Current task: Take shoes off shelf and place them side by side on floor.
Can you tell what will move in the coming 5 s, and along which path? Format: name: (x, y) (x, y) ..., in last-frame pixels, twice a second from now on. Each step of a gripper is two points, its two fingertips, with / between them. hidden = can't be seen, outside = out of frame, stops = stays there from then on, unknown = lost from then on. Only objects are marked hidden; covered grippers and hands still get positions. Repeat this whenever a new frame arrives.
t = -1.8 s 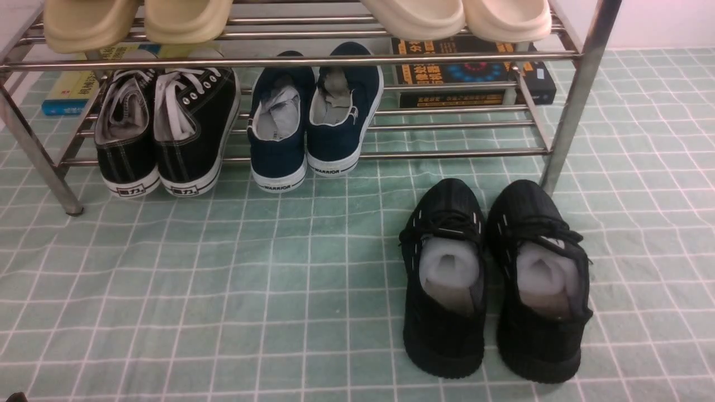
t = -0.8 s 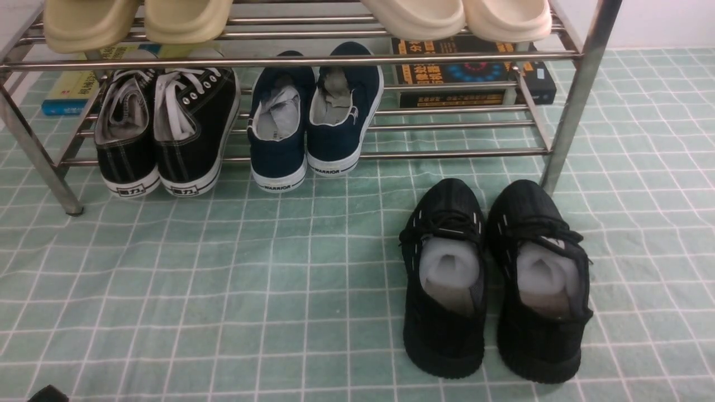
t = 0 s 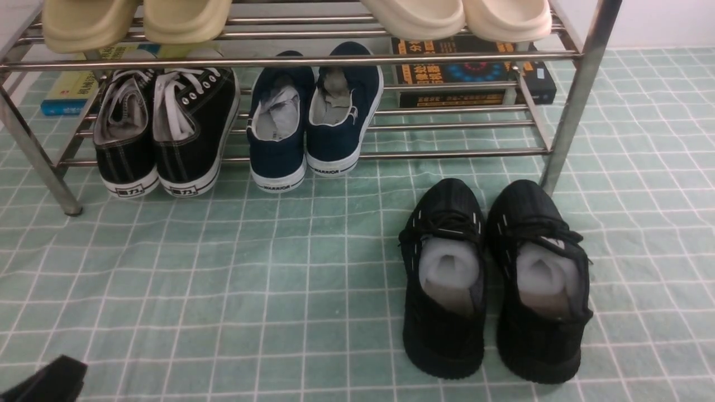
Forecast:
navy slip-on shoe: (280, 123) (280, 123) (280, 123) (280, 123) (272, 125) (233, 135) (193, 145) (218, 204) (232, 235) (247, 266) (252, 278)
robot's left gripper: (70, 388)/(72, 374) (58, 369)/(58, 368) (126, 223)/(159, 202) (222, 145)/(262, 127) (232, 147)/(267, 131) (257, 150)/(260, 148) (125, 144)/(130, 143) (155, 264)/(160, 263) (197, 267)/(201, 265) (190, 269)/(222, 255) (136, 227)/(143, 227)
robot's right gripper: outside (701, 387)/(702, 386) (656, 400)/(659, 399) outside outside outside outside outside outside (598, 350)/(607, 342) (508, 287)/(518, 283)

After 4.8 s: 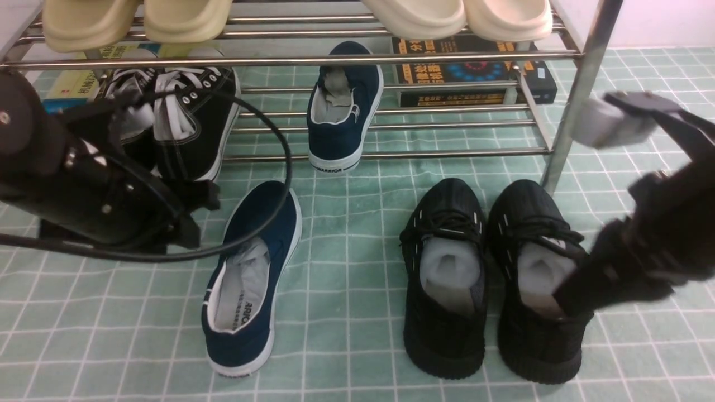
navy slip-on shoe: (343, 108) (343, 108) (343, 108) (343, 108) (351, 133) (349, 184) (328, 211) (336, 218) (344, 224) (338, 239) (338, 261)
robot's left gripper: (168, 247)/(199, 240) (119, 244)/(119, 244) (109, 243)/(109, 243) (101, 242)/(102, 242) (98, 244)/(101, 244) (88, 248)/(93, 248) (78, 262)/(85, 262) (77, 263)/(85, 263) stops
robot's right gripper: (562, 307)/(572, 301) (387, 247)/(388, 247) (334, 122)/(364, 121) (337, 108)/(371, 113) (358, 128)/(364, 128) (360, 168)/(367, 168) (382, 220)/(390, 220) (409, 199)/(416, 200) (371, 233)/(377, 235) (339, 267)/(345, 268) (355, 288)/(363, 290)

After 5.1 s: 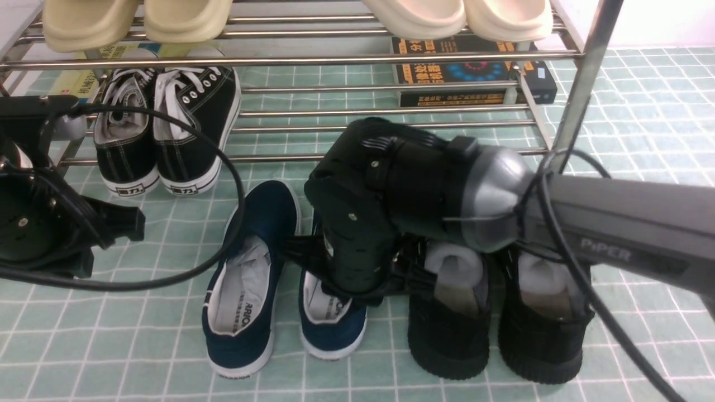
navy slip-on shoe: (338, 266) (338, 283) stops
robot's left gripper: (73, 266)/(84, 266) (71, 267)/(85, 266) (69, 269)/(85, 268) (64, 278)/(81, 277) (58, 287)/(77, 286) (52, 294)/(73, 293) (44, 307)/(64, 306) (53, 307)/(53, 307) outside outside outside
robot's right gripper: (349, 297)/(357, 299) (337, 318)/(360, 322) (335, 227)/(361, 214) (564, 183)/(564, 183) (543, 354)/(544, 354) (537, 365)/(538, 364) (576, 396)/(577, 394) outside outside stops

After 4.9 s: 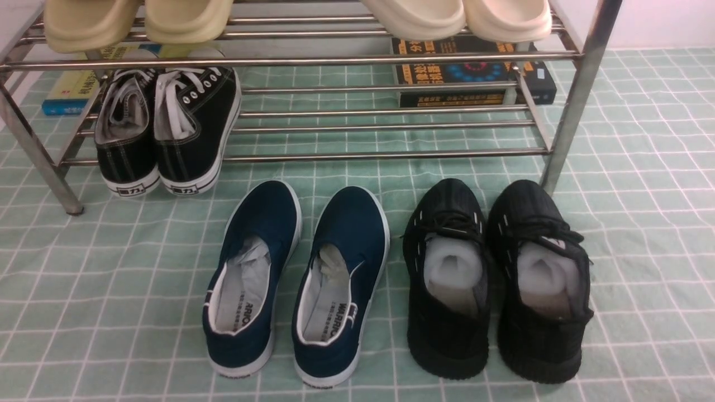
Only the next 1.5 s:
robot's left gripper: outside (27, 336)/(30, 336) outside outside

